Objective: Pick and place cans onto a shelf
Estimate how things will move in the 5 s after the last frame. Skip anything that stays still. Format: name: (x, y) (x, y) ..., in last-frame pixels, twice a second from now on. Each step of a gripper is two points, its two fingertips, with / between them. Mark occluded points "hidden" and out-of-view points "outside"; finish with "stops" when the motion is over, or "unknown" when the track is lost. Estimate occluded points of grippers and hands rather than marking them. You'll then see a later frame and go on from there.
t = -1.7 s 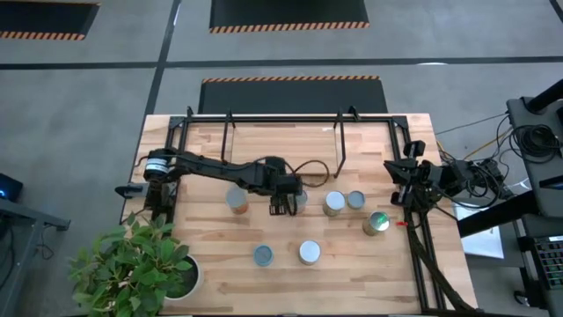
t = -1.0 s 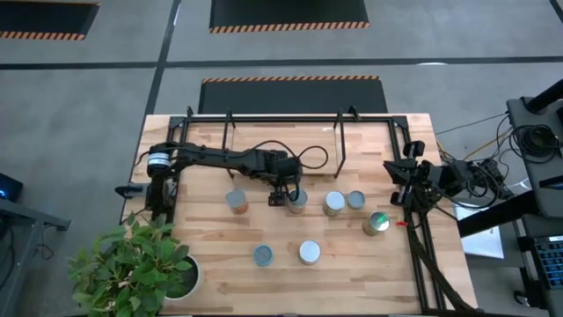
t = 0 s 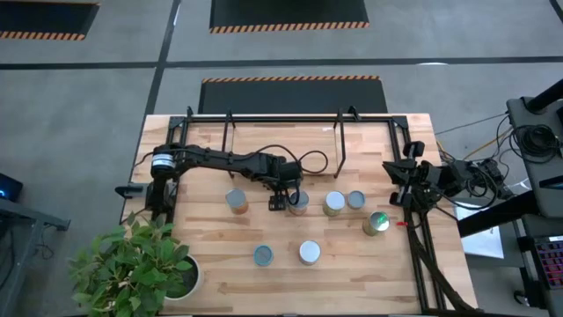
small orange patterned can: hidden (291, 174) (295, 161) (313, 155) (328, 165) (315, 154) (309, 152) (305, 152) stops
robot's left gripper: (284, 183)/(284, 197) (287, 176)/(288, 191) (286, 149)/(296, 159) (311, 146)/(319, 156) (322, 155)/(326, 167) (304, 148)/(311, 153) (298, 148)/(307, 152) (295, 150)/(305, 154) (295, 151)/(305, 153) (293, 151)/(303, 153) (290, 153)/(302, 154)
robot's right gripper: (381, 165)/(381, 165) (381, 165)/(381, 165) (381, 165)/(381, 165) (381, 165)/(381, 165) (373, 165)/(373, 164) (356, 166)/(356, 165) stops

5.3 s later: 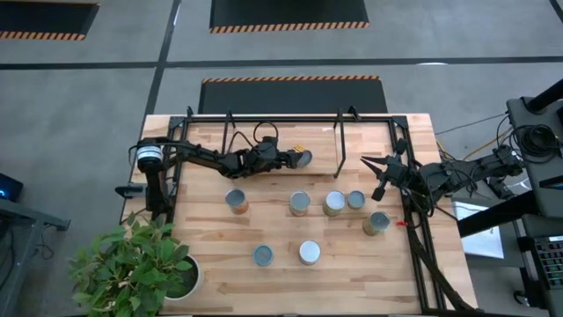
robot's left gripper: (291, 154)/(302, 155) (291, 152)/(302, 151) (292, 149)/(303, 149) (303, 150)/(308, 162) (302, 151)/(303, 154) (302, 149)/(302, 149) (302, 151)/(302, 151) (302, 150)/(302, 150) (301, 148)/(301, 148) (299, 150)/(299, 150) (294, 160)/(294, 160)
robot's right gripper: (357, 162)/(357, 161) (357, 162)/(357, 161) (357, 162)/(357, 162) (349, 163)/(349, 163) (330, 169)/(330, 168) (313, 154)/(313, 154) (308, 165)/(308, 164) (309, 168)/(309, 167) (309, 165)/(309, 165) (310, 161)/(310, 161) (305, 156)/(305, 156)

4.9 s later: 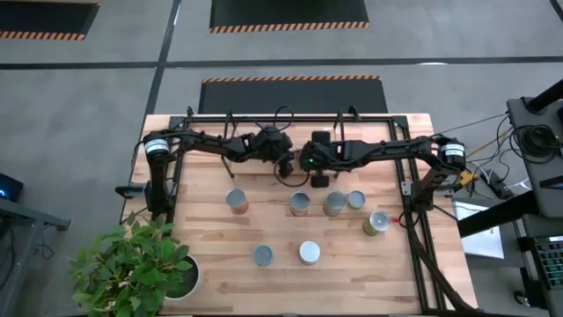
robot's left gripper: (296, 157)/(296, 157) (293, 165)/(293, 165) (294, 162)/(294, 162) (297, 154)/(297, 154) (300, 162)/(300, 162) (299, 167)/(299, 167) (298, 168)/(298, 168) (281, 169)/(281, 169) (245, 168)/(245, 168) (235, 169)/(235, 169) (232, 164)/(232, 164)
robot's right gripper: (306, 157)/(306, 157) (298, 152)/(298, 151) (302, 150)/(302, 150) (313, 162)/(313, 162) (330, 182)/(330, 181) (338, 173)/(338, 172) (339, 162)/(339, 162) (337, 168)/(337, 167) (334, 169)/(334, 168) (333, 169)/(333, 169) (334, 164)/(334, 164)

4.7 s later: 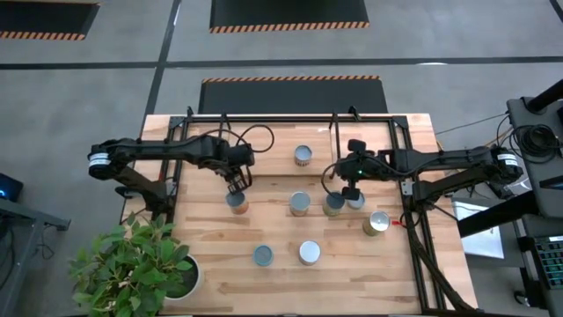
robot's left gripper: (236, 171)/(236, 171) (232, 160)/(232, 160) (251, 159)/(251, 159) (291, 162)/(291, 162) (291, 154)/(291, 154) (300, 155)/(300, 155) (306, 154)/(306, 154) (314, 153)/(314, 153) (315, 158)/(315, 158) (318, 152)/(318, 152) (315, 145)/(315, 145)
robot's right gripper: (332, 169)/(332, 169) (335, 162)/(335, 161) (334, 170)/(335, 169) (338, 176)/(338, 175) (343, 173)/(344, 173) stops

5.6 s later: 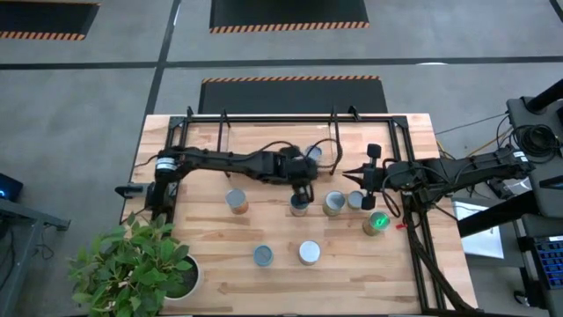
robot's left gripper: (307, 176)/(307, 176) (268, 186)/(268, 186) (237, 197)/(237, 197) (234, 198)/(241, 204) (225, 189)/(241, 199) (226, 191)/(243, 200) (227, 193)/(244, 202) (230, 194)/(247, 202) (230, 193)/(246, 201) (232, 196)/(248, 205) (233, 197)/(248, 204)

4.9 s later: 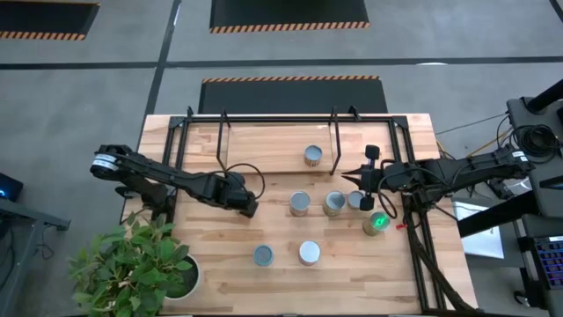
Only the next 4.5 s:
robot's left gripper: (232, 197)/(248, 205) (247, 190)/(261, 198) (246, 159)/(261, 167) (241, 148)/(256, 155) (239, 149)/(255, 155) (240, 148)/(257, 155) (257, 144)/(273, 155) (270, 164)/(276, 170) (267, 159)/(267, 160) (258, 156)/(258, 157)

